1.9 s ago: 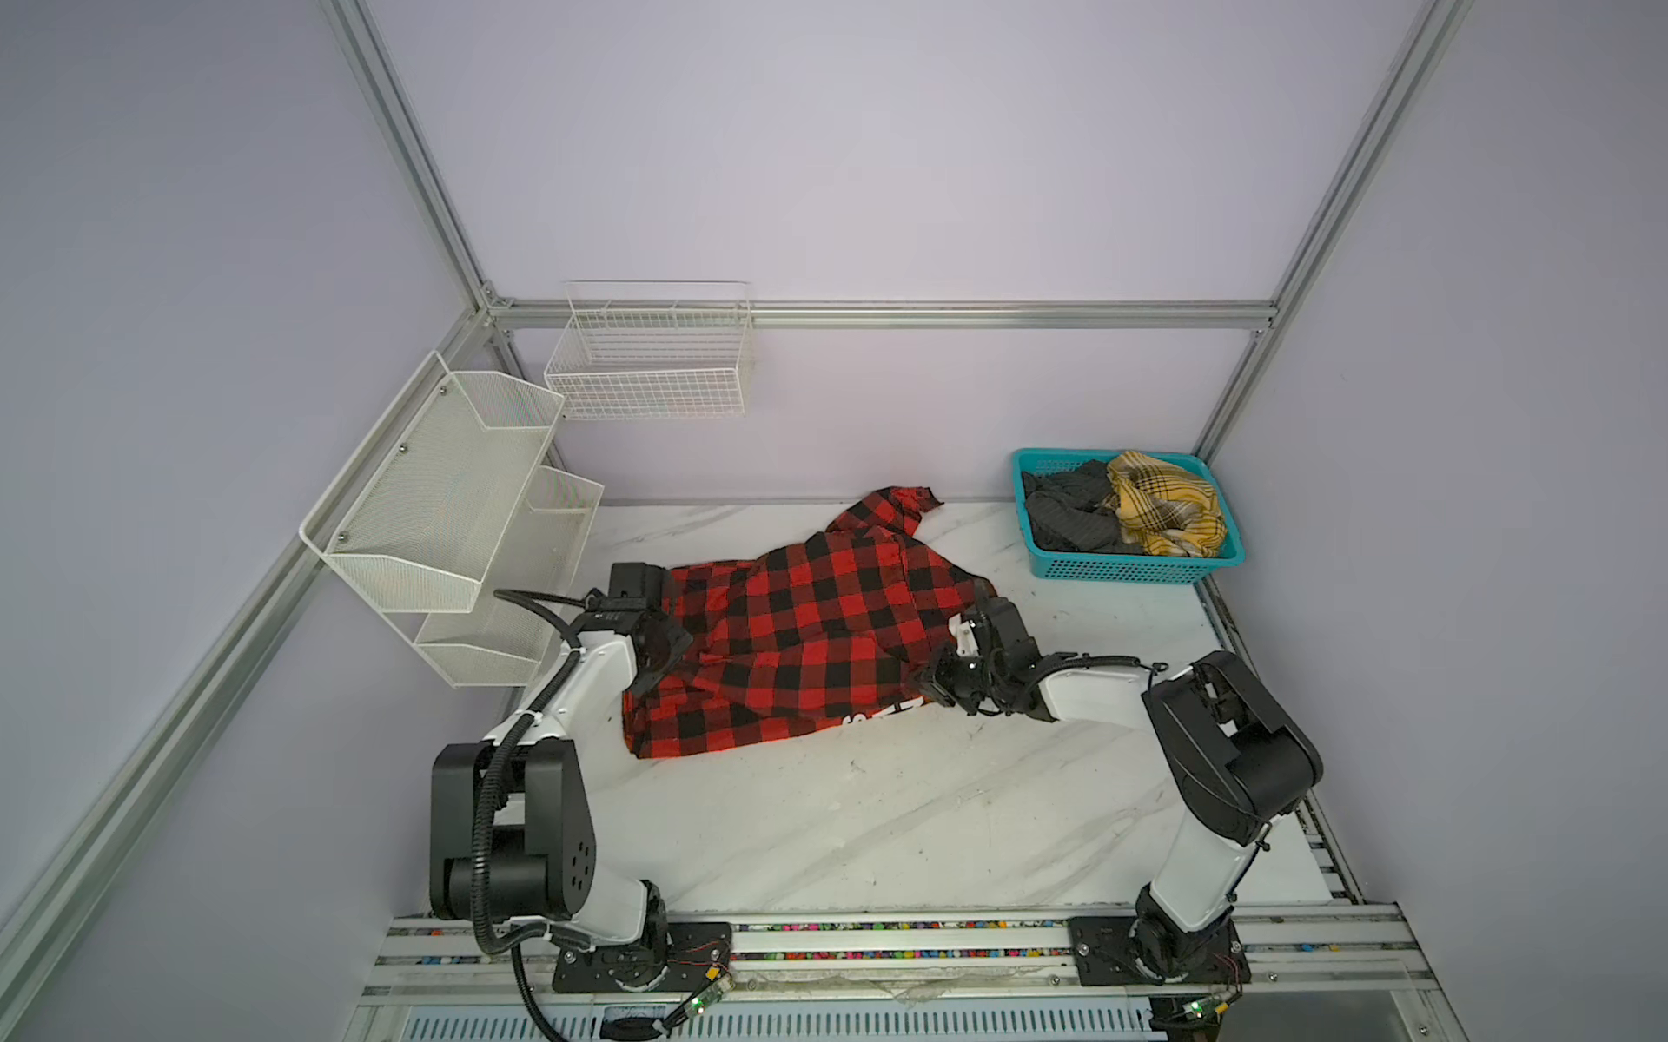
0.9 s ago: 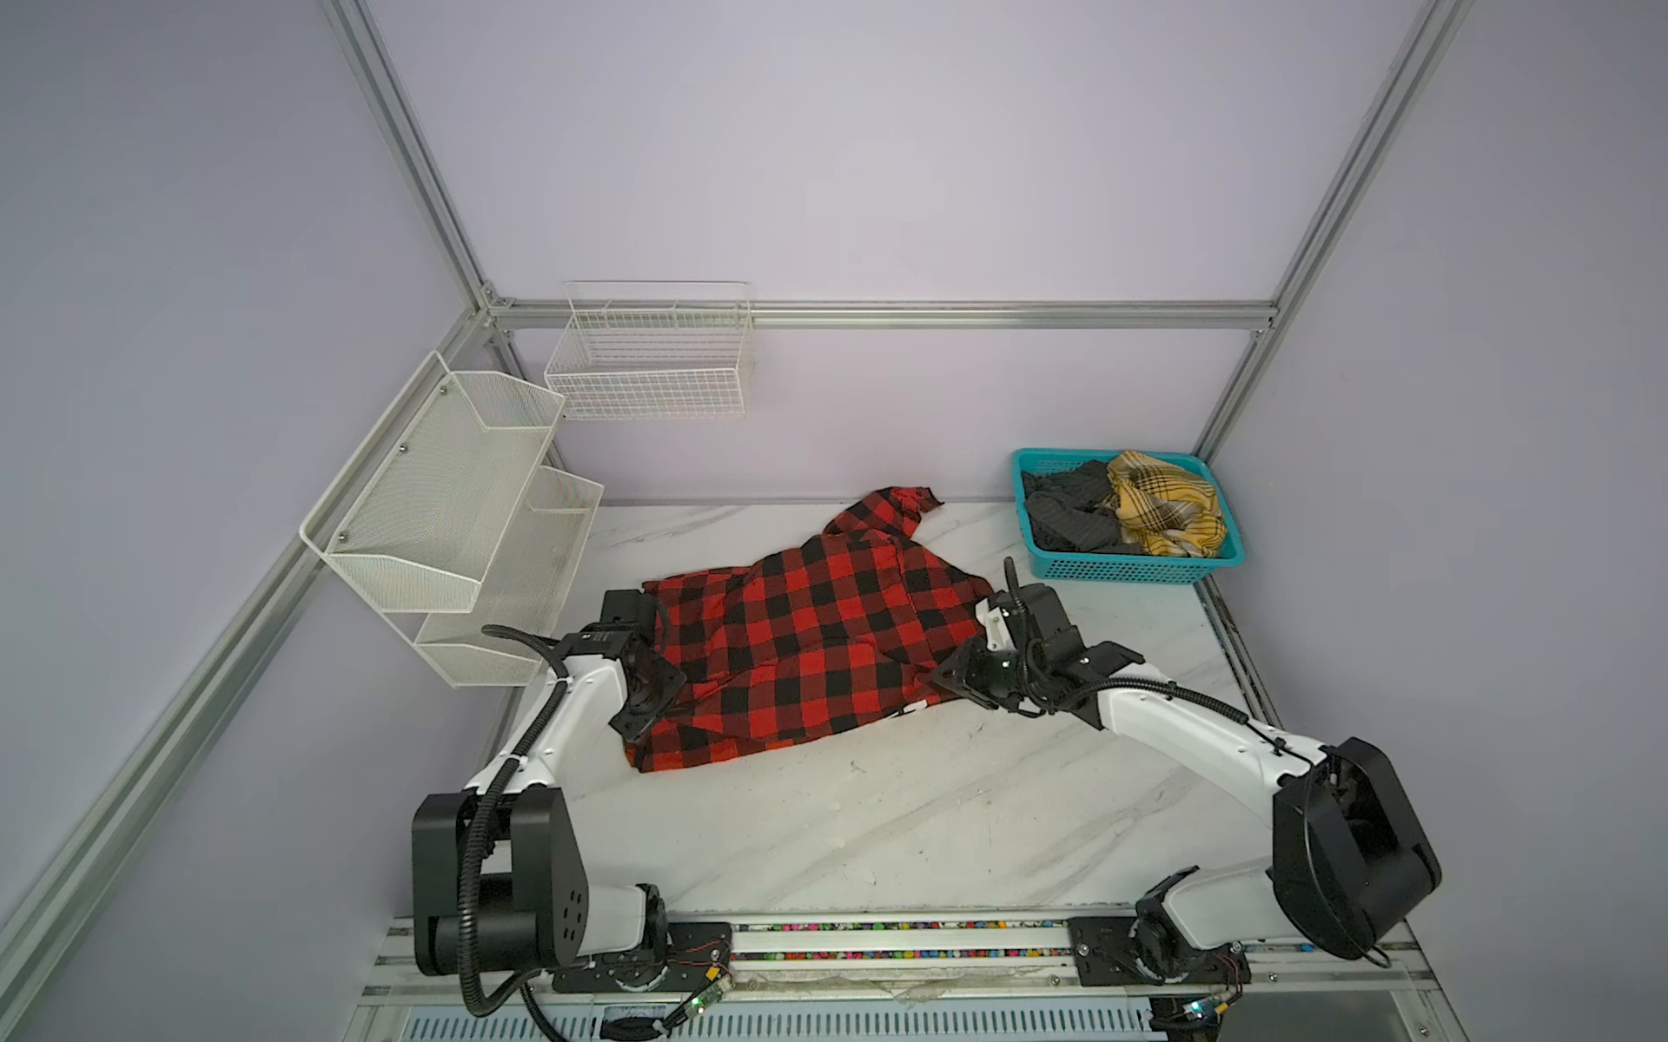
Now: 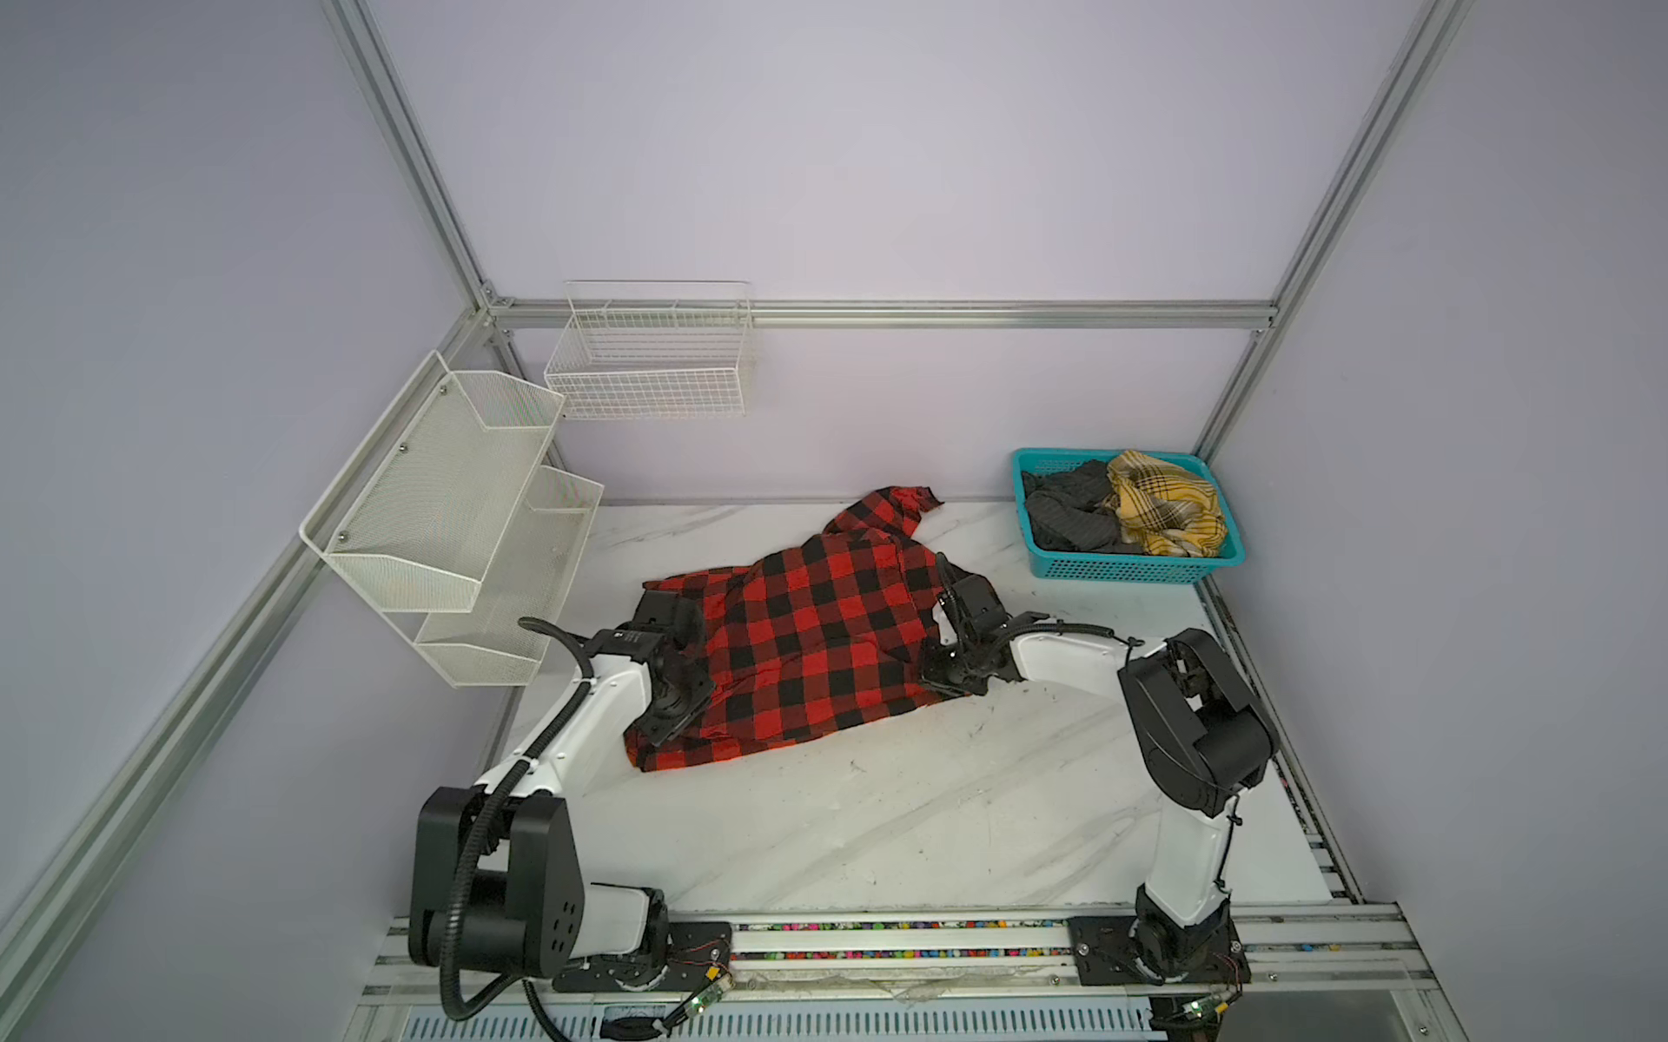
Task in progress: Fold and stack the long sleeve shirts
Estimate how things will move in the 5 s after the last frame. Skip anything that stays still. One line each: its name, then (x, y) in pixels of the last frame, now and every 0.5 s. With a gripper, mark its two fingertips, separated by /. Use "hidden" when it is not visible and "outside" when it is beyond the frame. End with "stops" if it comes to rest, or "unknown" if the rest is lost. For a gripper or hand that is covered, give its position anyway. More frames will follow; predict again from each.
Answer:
red and black plaid shirt: (810, 638) (819, 643) (827, 655) (836, 676) stops
robot's left gripper: (680, 723)/(694, 709) (692, 730)/(695, 727) (695, 783)/(697, 781) (674, 699)/(700, 675) (696, 639)/(706, 631) (708, 642)/(722, 631) (714, 626)/(728, 615) (730, 656)/(744, 647) (727, 674)/(741, 665) stops
robot's right gripper: (914, 679)/(922, 681) (914, 670)/(935, 675) (960, 747)/(979, 753) (919, 646)/(947, 654) (913, 657)/(931, 661) (915, 638)/(935, 645) (907, 533)/(912, 535) (873, 574)/(876, 575) (946, 549)/(950, 551) (869, 533)/(892, 537) (899, 527)/(920, 533)

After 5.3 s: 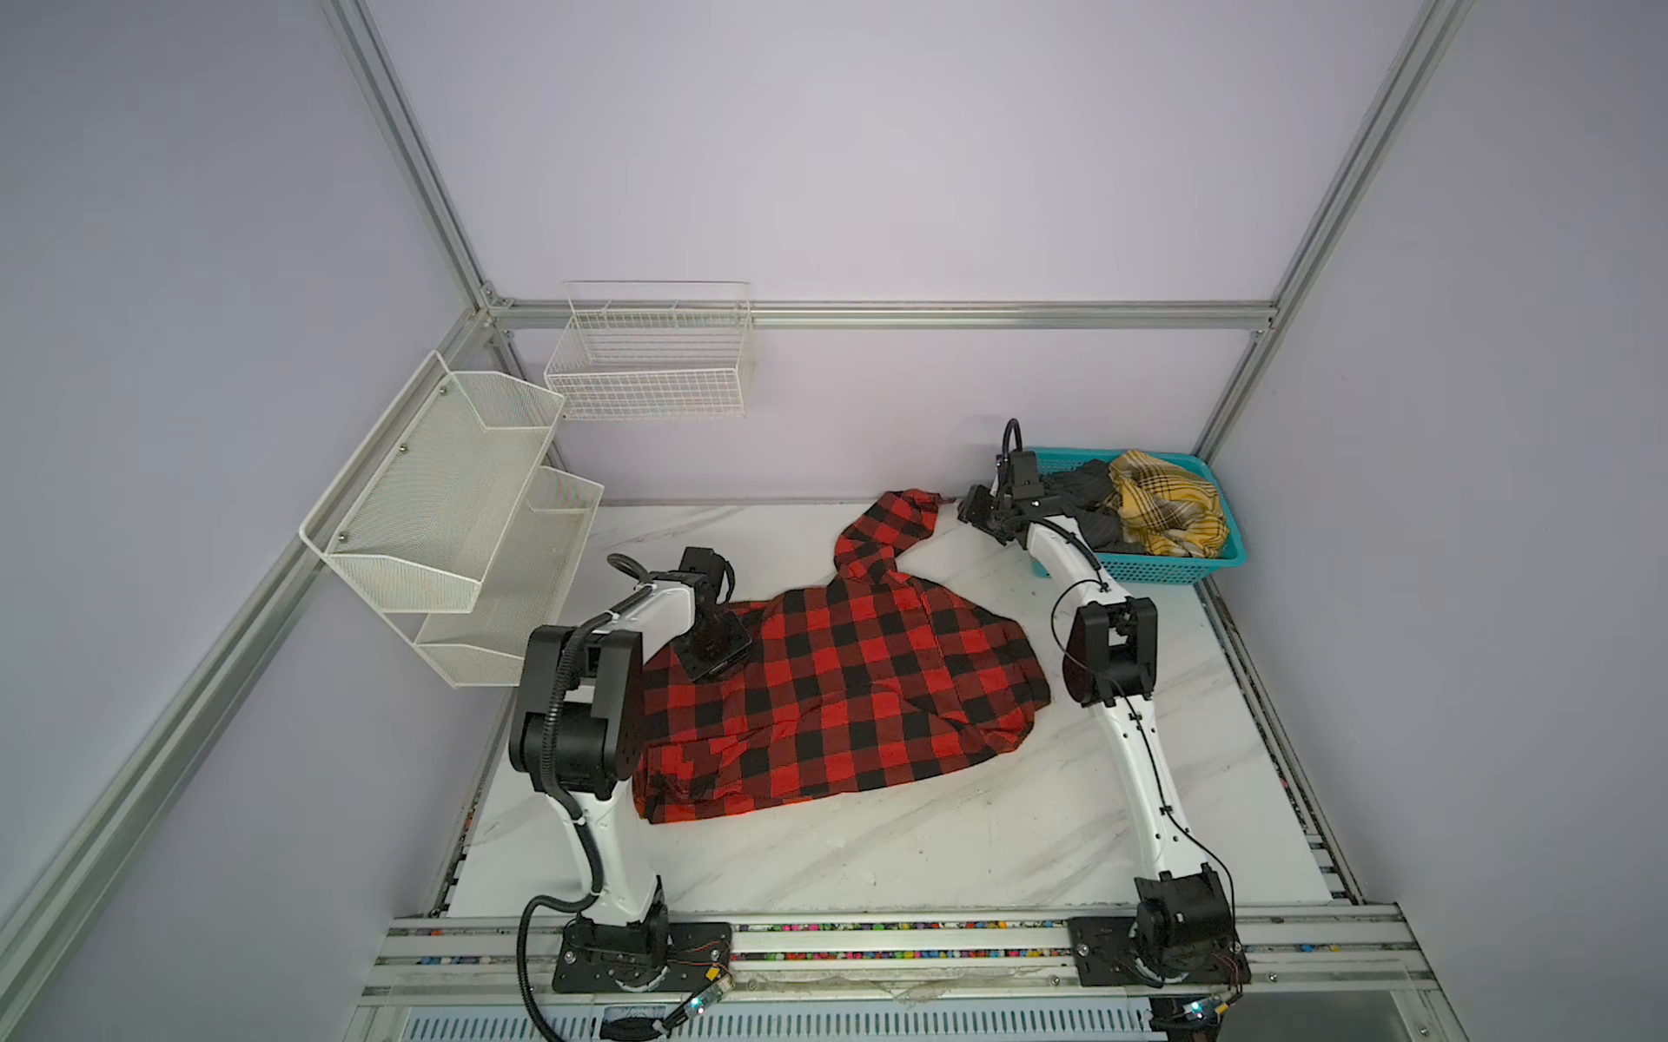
robot's left gripper: (727, 674)/(742, 663) (727, 676)/(745, 664) (732, 673)/(752, 659) (734, 670)/(754, 656) (734, 672)/(754, 658) (734, 673)/(754, 659) (736, 672)/(755, 658) (736, 671)/(759, 653) (678, 632)/(712, 610) (646, 635)/(683, 614) (648, 634)/(685, 613)
robot's right gripper: (954, 505)/(975, 516) (917, 543)/(939, 548) (957, 635)/(975, 638) (945, 571)/(969, 576) (927, 558)/(953, 563) (937, 544)/(938, 544) (945, 473)/(967, 476) (940, 538)/(969, 541) (939, 581)/(969, 581) (936, 586)/(952, 584) (955, 579)/(955, 579)

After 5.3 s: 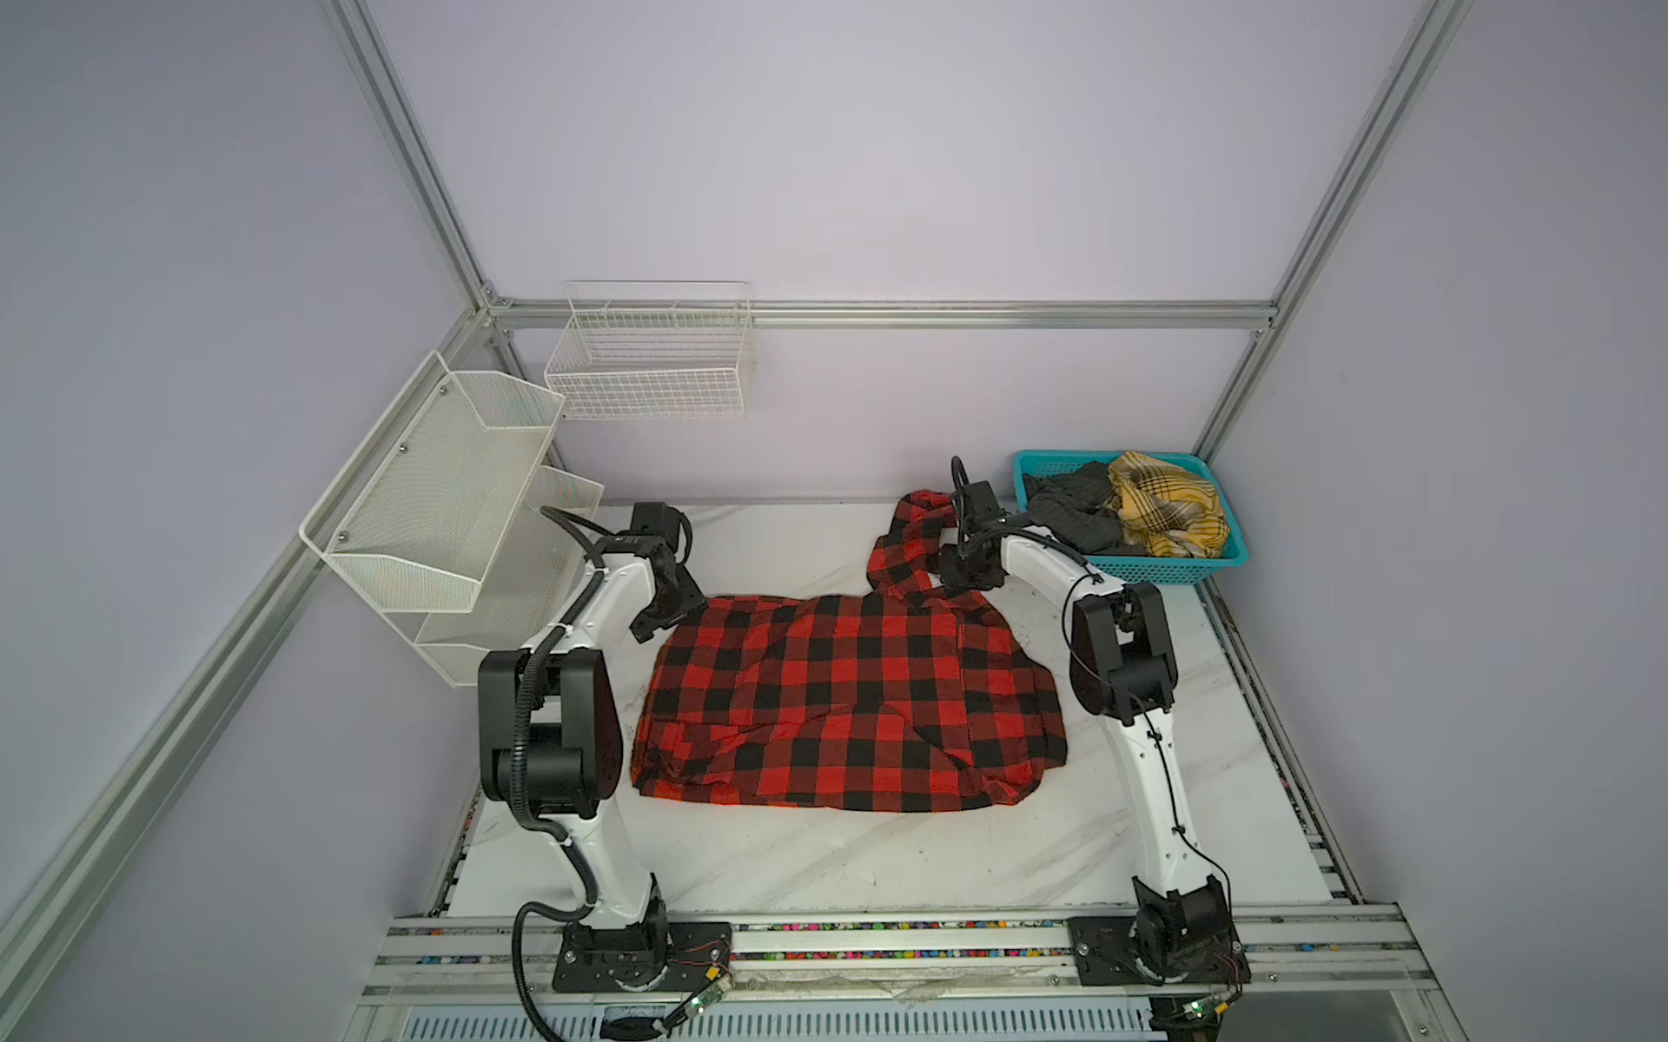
robot's left gripper: (653, 627)/(690, 608) (653, 616)/(690, 596) (653, 616)/(691, 596) (655, 610)/(691, 592) (674, 605)/(709, 591) (700, 596)/(706, 594) (695, 564)/(696, 564) (665, 620)/(666, 619) (663, 661)/(664, 661) (667, 682)/(668, 681) (644, 675)/(672, 651)
robot's right gripper: (945, 579)/(963, 580) (945, 580)/(970, 581) (947, 582)/(973, 582) (959, 584)/(960, 584) (949, 588)/(949, 588) (944, 590)/(944, 590) (961, 571)/(961, 571) (964, 607)/(964, 607) (966, 649)/(966, 649) (972, 645)/(972, 645) (942, 600)/(979, 607)

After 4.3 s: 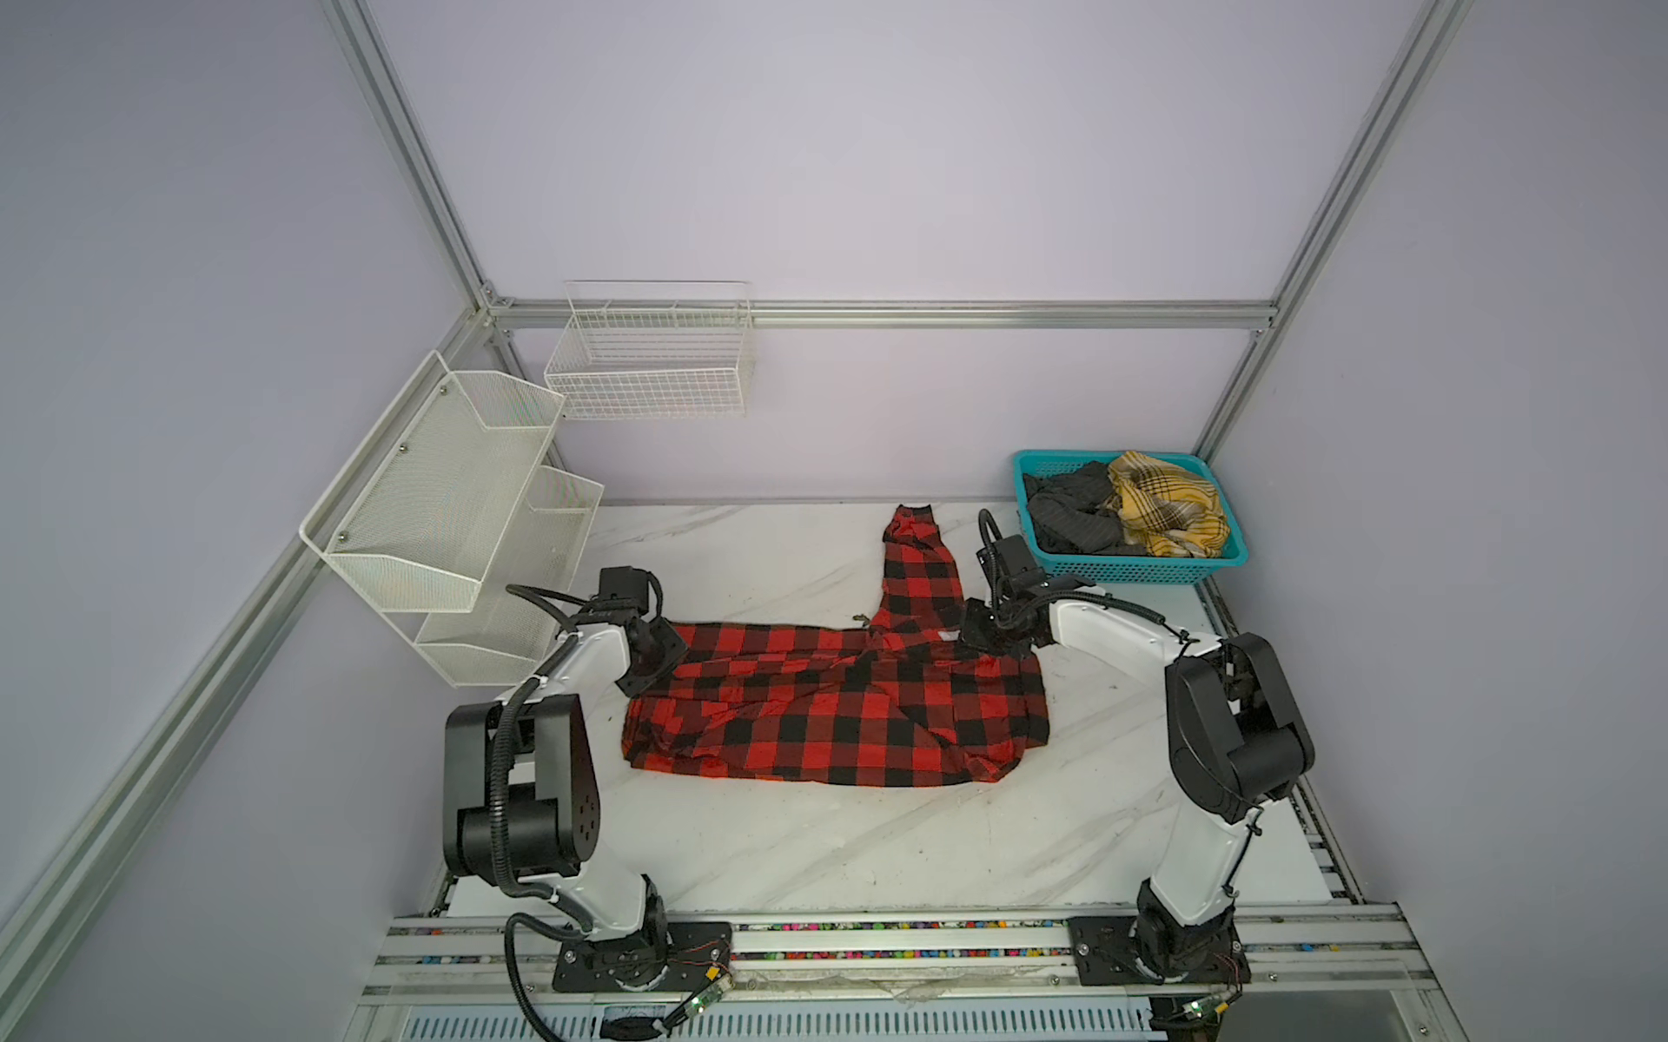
robot's left gripper: (663, 666)/(664, 665) (652, 695)/(680, 671) (679, 650)/(686, 645) (696, 662)/(696, 662) (697, 667)/(698, 666) (700, 666)/(701, 665) (716, 642)/(744, 620) (769, 647)/(797, 628) (827, 577)/(853, 564) (831, 585)/(857, 574) (877, 595)/(905, 591)
robot's right gripper: (972, 639)/(972, 639) (947, 649)/(977, 655) (924, 543)/(961, 549) (931, 560)/(966, 563) (931, 551)/(944, 551) (925, 554)/(925, 554) (878, 572)/(878, 572) (885, 714)/(906, 708) (898, 601)/(922, 608) (899, 623)/(907, 625) (924, 640)/(934, 641)

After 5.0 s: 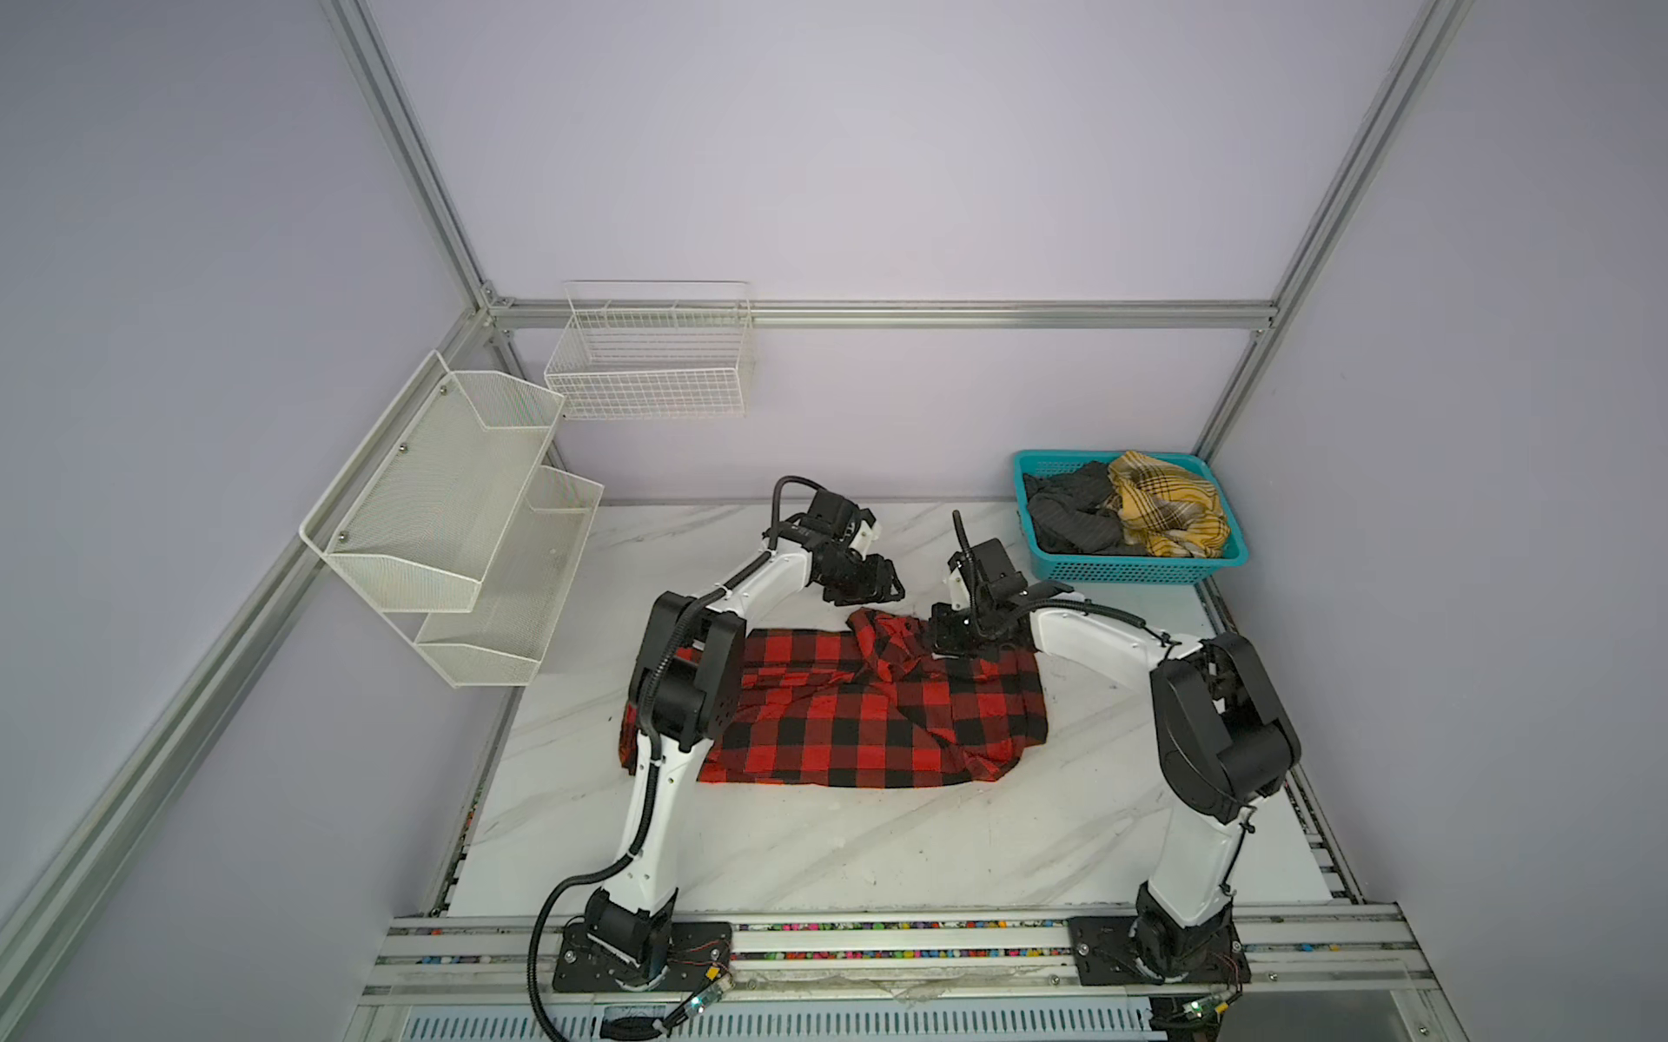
robot's left gripper: (877, 595)/(905, 591) (887, 593)/(914, 594) (919, 613)/(931, 615) (883, 600)/(913, 608) (891, 606)/(912, 611) (896, 626)/(902, 627) (890, 616)/(891, 616) (850, 572)/(851, 572) (777, 574)/(777, 574) (791, 587)/(792, 586) (789, 610)/(789, 609)
robot's right gripper: (924, 640)/(934, 641) (952, 625)/(954, 626) (957, 645)/(957, 645) (960, 647)/(960, 647) (962, 649)/(962, 649) (963, 649)/(963, 649) (965, 637)/(965, 637) (954, 602)/(961, 605) (939, 627)/(967, 639) (962, 659)/(994, 674) (982, 672)/(994, 679)

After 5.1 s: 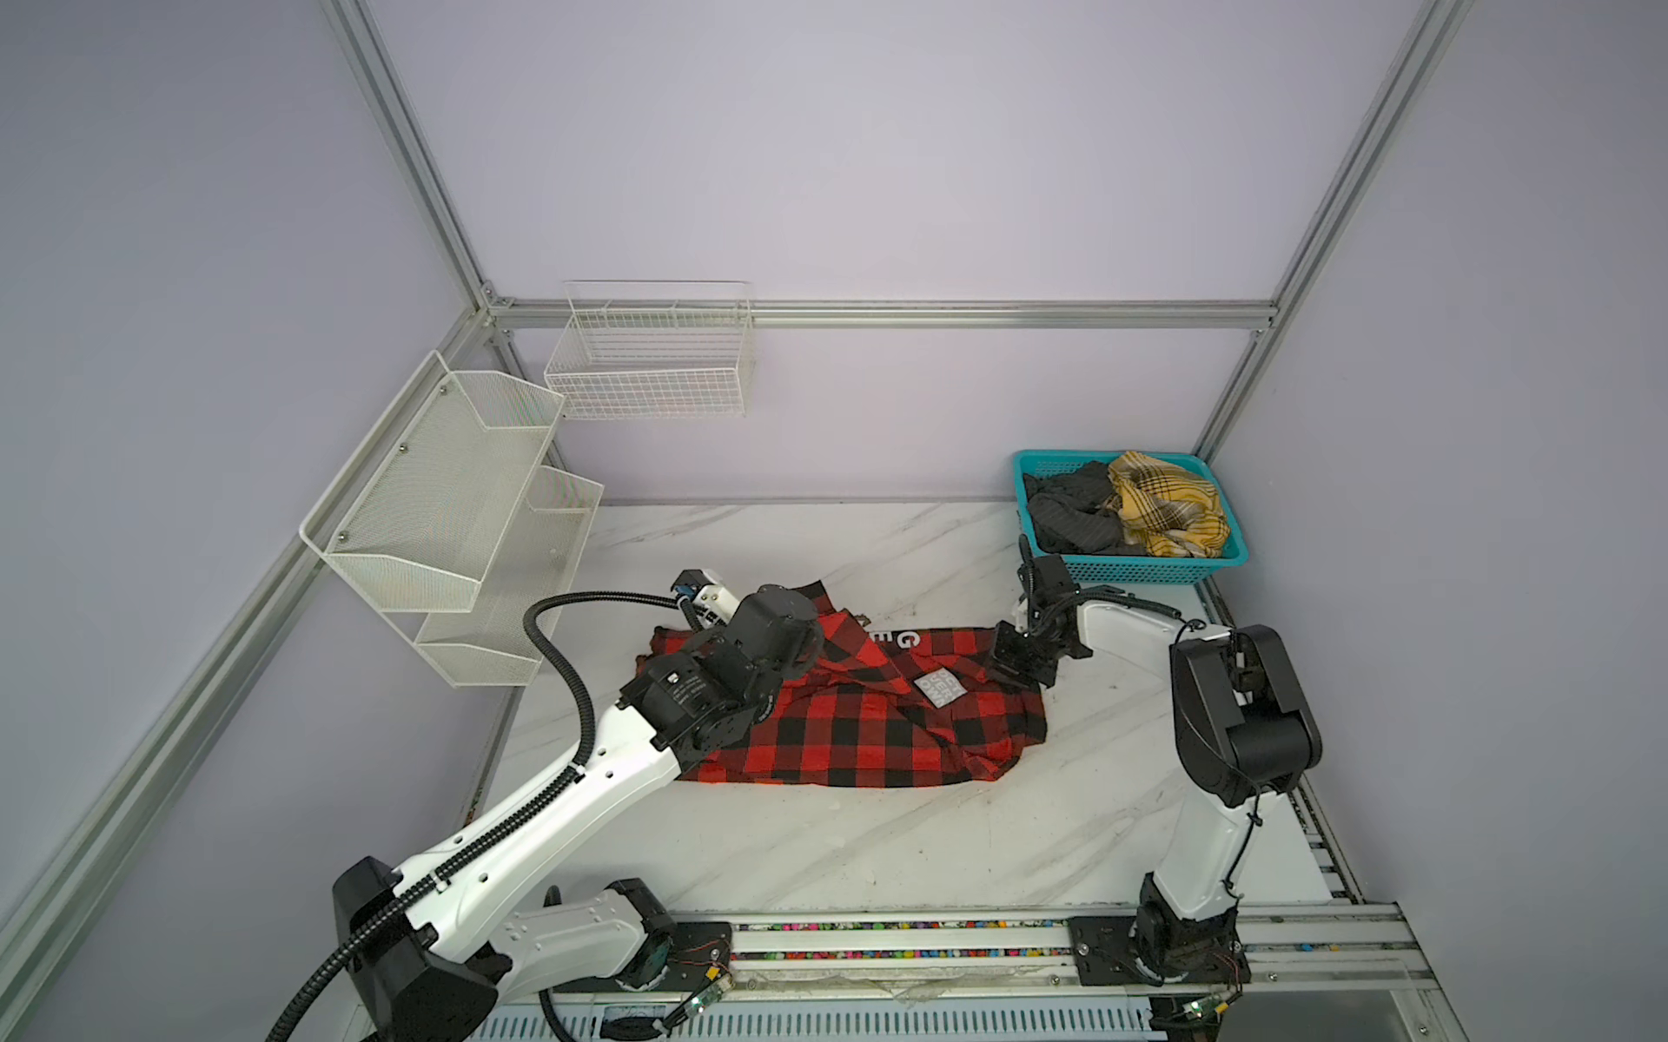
robot's left gripper: (783, 615)/(783, 614) (711, 648)/(711, 647) (699, 654)/(699, 654) (729, 652)/(730, 652) (746, 662)/(747, 662) (750, 647)/(751, 647) (718, 662)/(719, 662) (705, 652)/(705, 651) (704, 671)/(704, 670) (693, 669)/(693, 668) (680, 672)/(680, 671)
robot's right gripper: (985, 673)/(991, 676) (968, 636)/(993, 648) (959, 627)/(985, 637) (954, 652)/(985, 667) (951, 640)/(973, 655) (974, 650)/(981, 656) (985, 675)/(985, 675) (967, 658)/(990, 671) (963, 637)/(1000, 652) (957, 627)/(971, 632) (941, 632)/(973, 642)

